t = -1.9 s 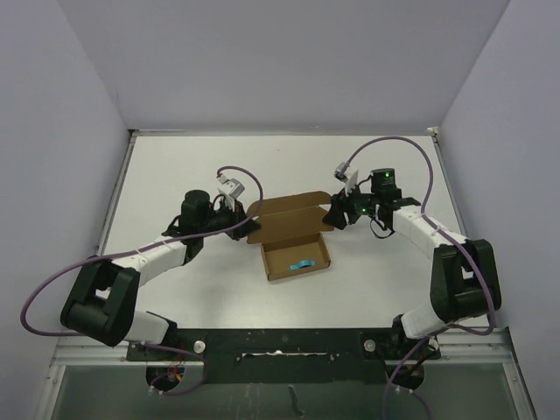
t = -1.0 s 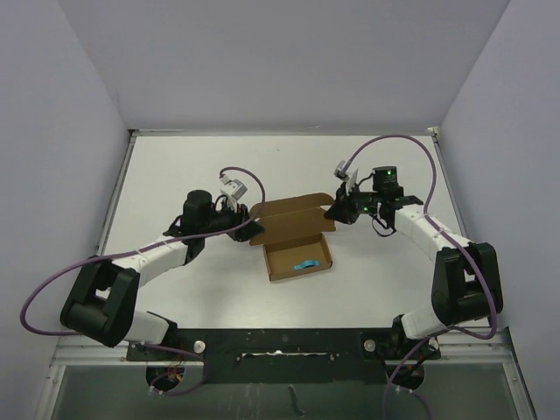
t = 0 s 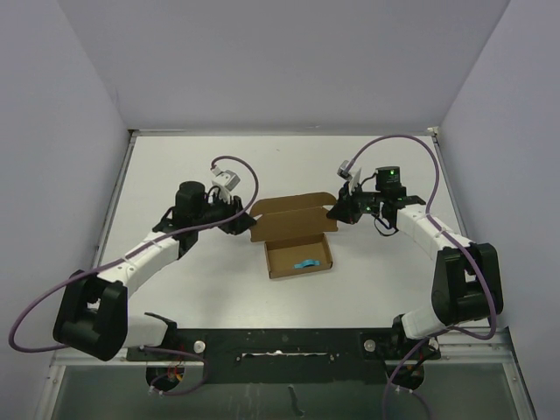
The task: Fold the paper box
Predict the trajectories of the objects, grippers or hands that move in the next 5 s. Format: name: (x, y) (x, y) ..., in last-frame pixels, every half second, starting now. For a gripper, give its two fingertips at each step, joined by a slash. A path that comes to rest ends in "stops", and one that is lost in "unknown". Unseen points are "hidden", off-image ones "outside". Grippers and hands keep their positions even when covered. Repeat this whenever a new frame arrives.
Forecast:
brown cardboard box: (295, 234) (295, 234) (294, 228) (296, 210) (298, 203) (297, 208) (297, 215) (297, 218) (297, 212) (291, 191) (291, 191)
small blue item: (306, 263) (306, 263) (304, 259) (305, 240) (308, 230) (306, 234) (303, 242) (303, 244) (304, 237) (301, 214) (303, 211)
robot's left gripper: (249, 217)/(255, 221) (253, 221)/(256, 223) (256, 220)/(257, 220) (265, 194)/(266, 195) (269, 190)/(270, 190) (269, 198)/(270, 198) (270, 204)/(271, 204) (269, 206)/(270, 206) (267, 201)/(269, 201) (265, 182)/(267, 182) (264, 182)/(265, 183)
robot's right gripper: (327, 214)/(328, 213) (327, 215)/(328, 213) (327, 214)/(327, 213) (327, 195)/(328, 194) (324, 186)/(326, 185) (324, 192)/(325, 191) (324, 202)/(326, 201) (323, 205)/(326, 204) (323, 196)/(325, 195) (318, 177)/(320, 176) (317, 173)/(319, 172)

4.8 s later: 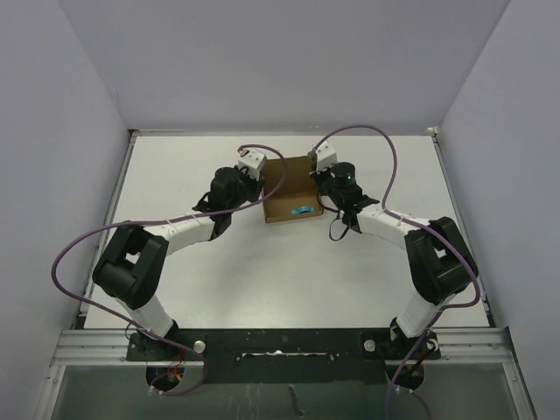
brown cardboard box: (291, 189) (293, 194) (293, 198) (293, 202) (293, 205) stops
robot's left gripper: (264, 180)/(265, 181) (264, 186)/(266, 187) (266, 189)/(267, 189) (265, 194)/(267, 194) (266, 198)/(268, 199) (267, 204)/(268, 205) (266, 207)/(267, 208) (263, 210)/(265, 210) (264, 208)/(265, 208) (262, 215)/(265, 216) (235, 203)/(244, 207)
robot's right gripper: (318, 173)/(319, 172) (317, 178)/(319, 176) (318, 184)/(321, 182) (318, 189)/(321, 187) (319, 195)/(322, 193) (319, 200)/(323, 198) (320, 198)/(328, 193) (332, 205)/(346, 192) (319, 217)/(325, 183) (310, 207)/(308, 178) (308, 200)/(307, 184)

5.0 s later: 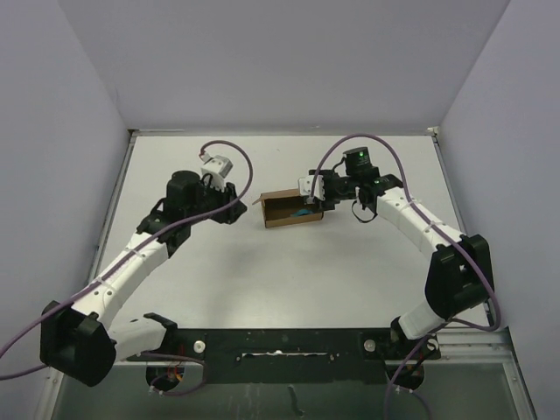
robot's left gripper: (237, 204)/(246, 208) (224, 217)/(233, 220) (225, 216)/(233, 219) (245, 223)/(246, 223) (254, 217)/(256, 216) (257, 213)/(260, 211) (261, 214)/(264, 212) (258, 220)/(262, 216) (243, 222)/(250, 219) (245, 210)/(253, 206) (253, 220)/(264, 217)
robot's right gripper: (308, 201)/(307, 184) (308, 202)/(307, 196) (309, 207)/(308, 203) (308, 207)/(308, 203) (307, 207)/(307, 203) (307, 208)/(306, 204) (307, 208)/(306, 204) (307, 212)/(307, 208) (308, 216)/(308, 212) (309, 227)/(308, 222) (309, 236)/(307, 230)

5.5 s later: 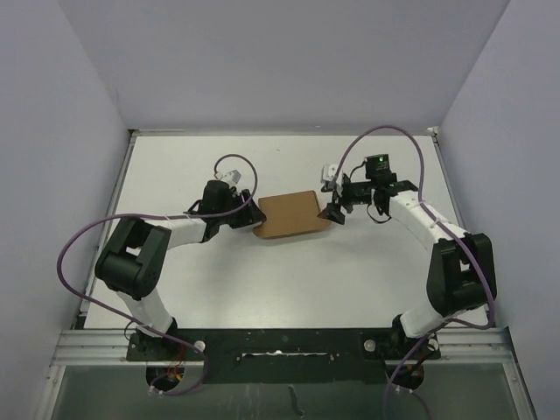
brown cardboard box: (291, 215) (291, 215) (297, 212) (300, 210) (301, 207) (301, 206) (301, 206) (298, 206) (292, 209) stops
robot's left gripper: (254, 220)/(264, 217) (254, 220)/(264, 217) (254, 220)/(267, 216) (251, 218)/(269, 207) (261, 217)/(276, 205) (269, 212)/(280, 201) (272, 209)/(279, 202) (269, 215)/(275, 207) (264, 213)/(268, 203) (263, 222)/(267, 211) (265, 223)/(269, 211)
robot's right gripper: (317, 215)/(320, 191) (316, 209)/(327, 204) (321, 207)/(325, 208) (325, 206)/(328, 208) (327, 206)/(330, 208) (327, 206)/(330, 208) (327, 206)/(331, 209) (337, 193)/(346, 191) (316, 234)/(319, 201) (305, 239)/(302, 208) (301, 235)/(296, 210)

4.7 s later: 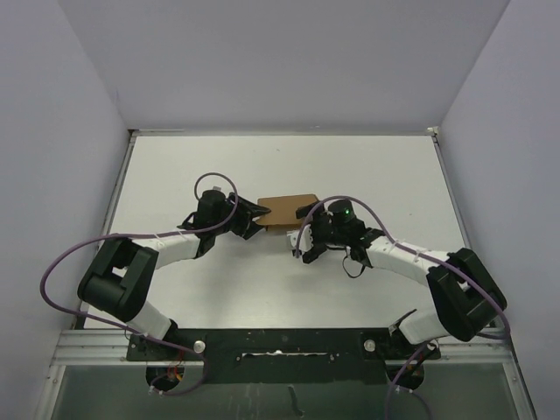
brown cardboard box: (289, 212) (291, 212) (292, 212) (296, 201) (304, 190) (308, 207) (303, 231) (307, 236) (303, 244) (301, 242) (299, 240)
robot's left gripper: (264, 223)/(269, 211) (265, 223)/(270, 211) (266, 224)/(271, 205) (257, 216)/(264, 193) (229, 213)/(248, 205) (229, 218)/(250, 225) (235, 224)/(252, 227) (262, 240)/(279, 233) (273, 232)/(290, 226) (274, 236)/(290, 230) (279, 225)/(295, 220)
robot's right gripper: (302, 239)/(298, 209) (299, 226)/(297, 210) (299, 224)/(298, 210) (306, 219)/(307, 205) (316, 198)/(323, 186) (308, 218)/(311, 212) (304, 231)/(307, 231) (307, 234)/(315, 233) (304, 240)/(314, 233) (304, 240)/(308, 236) (306, 238)/(313, 232)

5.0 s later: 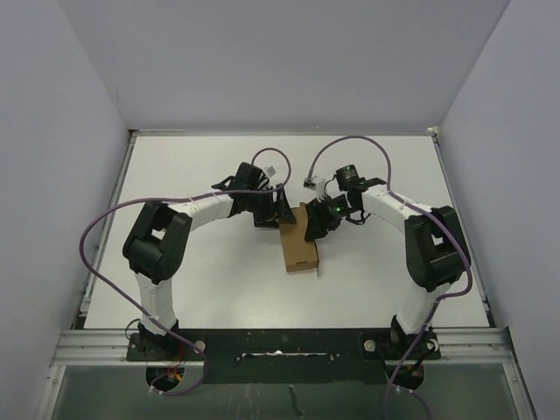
robot's left gripper: (279, 226)/(295, 221) (273, 214)/(292, 210) (249, 196)/(274, 199) (255, 212)/(275, 214) (271, 219)/(289, 221) (272, 226)/(288, 227) (275, 230)/(290, 230) stops
robot's right gripper: (306, 239)/(313, 232) (321, 230)/(330, 224) (327, 233)/(332, 219) (333, 266)/(326, 232) (337, 285)/(323, 254) (328, 275)/(321, 262) (323, 271)/(318, 263) (322, 268)/(319, 264) (321, 264)/(320, 262) stops

